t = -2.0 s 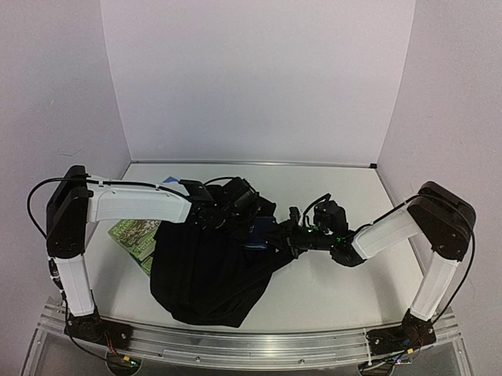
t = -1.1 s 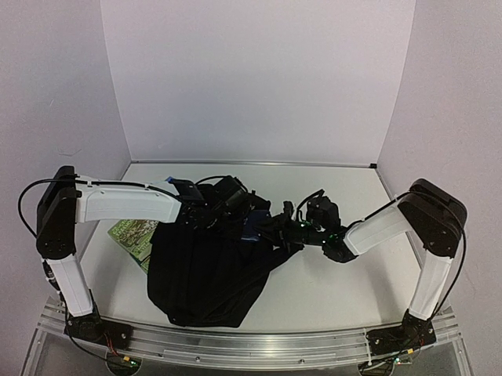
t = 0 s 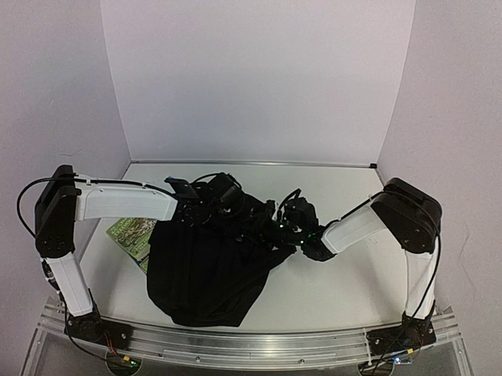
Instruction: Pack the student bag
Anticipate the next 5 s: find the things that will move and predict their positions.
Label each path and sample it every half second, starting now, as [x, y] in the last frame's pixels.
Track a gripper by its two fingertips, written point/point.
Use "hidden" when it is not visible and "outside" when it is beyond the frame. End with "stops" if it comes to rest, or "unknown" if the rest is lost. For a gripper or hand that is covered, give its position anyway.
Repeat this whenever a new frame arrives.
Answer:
left gripper: [237, 228]/[235, 230] [236, 227]/[234, 230] [236, 227]/[233, 229] [236, 226]/[233, 229] [240, 223]/[236, 227] [254, 211]/[245, 223] [256, 220]/[246, 230] [255, 223]/[247, 231] [256, 223]/[249, 230] [257, 222]/[251, 228] [256, 213]/[249, 220]
right gripper: [242, 228]/[245, 234] [245, 226]/[247, 232] [247, 223]/[249, 230] [247, 223]/[249, 229] [257, 220]/[259, 226] [270, 208]/[273, 212] [265, 204]/[271, 210] [266, 205]/[269, 209] [266, 205]/[269, 208] stops

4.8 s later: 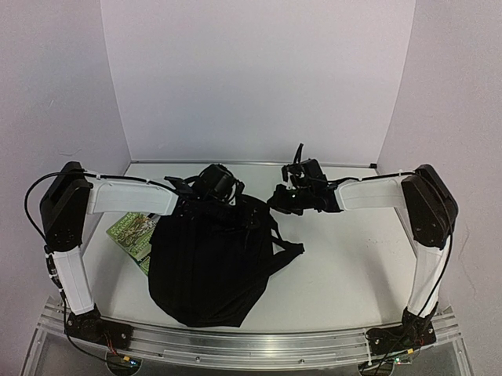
black backpack: [210, 258] [210, 257] [210, 258] [209, 260] [208, 262] [208, 262] [206, 263] [205, 263] [207, 263] [208, 261] [225, 231]
left gripper: [257, 222]/[251, 228] [254, 196]/[246, 202] [257, 193]/[250, 199] [262, 199]/[258, 203] [264, 203]/[262, 206] [263, 204]/[261, 207] [265, 204]/[262, 207] [264, 204]/[262, 207] [215, 165]/[194, 177] [174, 164]/[149, 179] [160, 161]/[135, 177]
right gripper: [266, 203]/[268, 206] [263, 200]/[265, 205] [259, 209]/[261, 214] [255, 223]/[257, 226] [251, 236]/[252, 239] [246, 250]/[248, 253] [239, 262]/[241, 265] [231, 278]/[232, 281] [180, 298]/[182, 303] [152, 301]/[154, 305] [189, 249]/[191, 253]

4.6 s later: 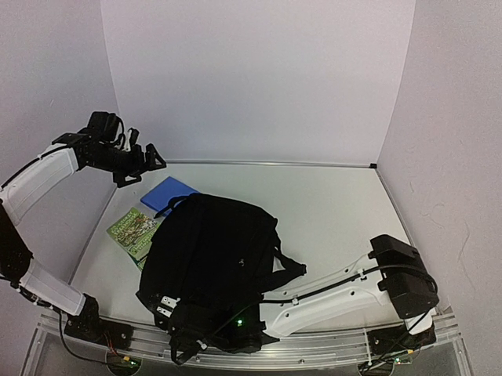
black backpack: [208, 261] [229, 224] [251, 188] [267, 180] [280, 197] [292, 211] [292, 211] [292, 211] [292, 212] [295, 214] [297, 218]
left gripper: [166, 165]/[141, 180] [159, 160]/[134, 176] [151, 156]/[126, 173] [150, 160]/[126, 177] [153, 171]/[130, 189] [159, 183]/[137, 201] [188, 203]/[164, 221] [226, 214]/[205, 229] [245, 211]/[226, 227] [260, 214]/[249, 224] [256, 220]/[251, 224]
right gripper: [147, 302]/[150, 305] [199, 237]/[201, 241] [250, 171]/[251, 176] [293, 146]/[294, 152] [330, 155]/[330, 163] [362, 166]/[361, 176] [348, 204]/[349, 211] [346, 227]/[350, 236] [328, 230]/[329, 241] [317, 222]/[319, 232] [299, 228]/[302, 238]

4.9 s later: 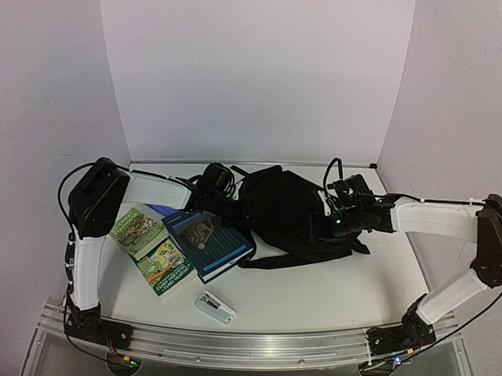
black backpack: [296, 216] [299, 224] [301, 232] [301, 237] [299, 237] [297, 237] [297, 237] [299, 240] [299, 240] [289, 236] [292, 233]
dark teal Humor hardcover book: [207, 237] [204, 234] [200, 231] [199, 229] [199, 229] [199, 229] [199, 229] [199, 229] [198, 228] [192, 221] [191, 219]
left gripper: [256, 219]/[251, 223] [256, 221]/[249, 227] [256, 224]/[247, 231] [257, 233]/[249, 241] [261, 253]/[255, 261] [258, 260]/[254, 266] [257, 262]/[253, 267] [266, 258]/[262, 264] [267, 253]/[263, 259] [247, 252]/[244, 257] [252, 242]/[249, 247]
right gripper: [300, 227]/[303, 237] [295, 233]/[297, 243] [290, 238]/[292, 248] [289, 245]/[293, 255] [292, 255]/[302, 265] [284, 264]/[287, 270] [283, 264]/[287, 270] [291, 260]/[296, 266] [296, 259]/[304, 266] [294, 263]/[299, 268] [290, 267]/[295, 271]

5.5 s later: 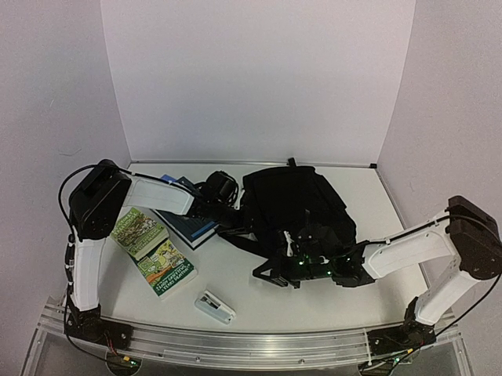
black backpack: [296, 220] [296, 221] [295, 221] [291, 236] [299, 241] [307, 252] stops
left gripper: [257, 226]/[251, 232] [264, 222]/[250, 234] [269, 229]/[261, 238] [251, 252]/[246, 257] [251, 246]/[247, 252] [255, 236]/[250, 242] [258, 238]/[253, 245] [257, 245]/[252, 251] [255, 249]/[250, 255] stops
right gripper: [253, 273]/[254, 276] [282, 228]/[290, 239] [302, 226]/[309, 238] [294, 241]/[302, 250] [268, 274]/[272, 279] [257, 271]/[262, 278] [272, 260]/[279, 269] [279, 257]/[284, 265] [275, 259]/[280, 265] [273, 257]/[278, 264] [276, 250]/[281, 257]

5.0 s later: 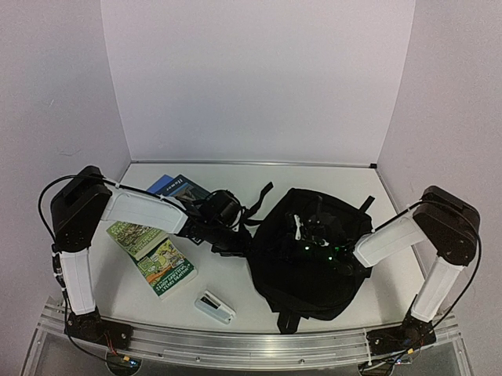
black backpack: [310, 255] [309, 255] [308, 255] [308, 255] [308, 255] [307, 255] [307, 254] [309, 249] [311, 242] stops
left gripper: [254, 249]/[249, 255] [259, 233]/[249, 242] [257, 235]/[249, 244] [255, 240]/[249, 247] [255, 240]/[249, 247] [259, 240]/[253, 246] [262, 238]/[256, 244] [258, 228]/[253, 235] [265, 215]/[260, 222] [260, 234]/[254, 241] [254, 241]/[249, 247]
right gripper: [276, 250]/[281, 257] [280, 253]/[285, 260] [279, 256]/[284, 263] [277, 257]/[281, 263] [275, 257]/[279, 262] [277, 256]/[280, 260] [271, 255]/[275, 261] [256, 263]/[259, 267] [259, 264]/[262, 268] [257, 256]/[260, 260] [256, 253]/[260, 258]

